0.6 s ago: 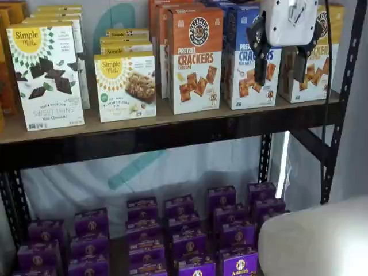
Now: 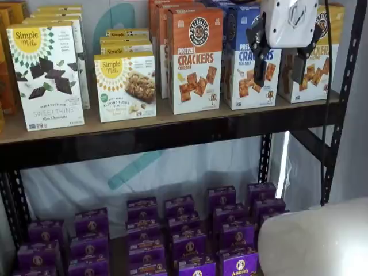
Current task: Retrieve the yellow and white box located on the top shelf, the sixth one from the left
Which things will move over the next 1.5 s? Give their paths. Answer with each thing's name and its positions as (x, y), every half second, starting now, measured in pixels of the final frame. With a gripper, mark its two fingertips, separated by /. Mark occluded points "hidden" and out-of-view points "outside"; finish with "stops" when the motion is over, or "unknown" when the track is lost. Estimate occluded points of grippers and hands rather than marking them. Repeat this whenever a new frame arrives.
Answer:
gripper: (259, 86)/(297, 83) (263, 83)/(300, 76) (275, 68)/(310, 60) (287, 52)/(319, 44)

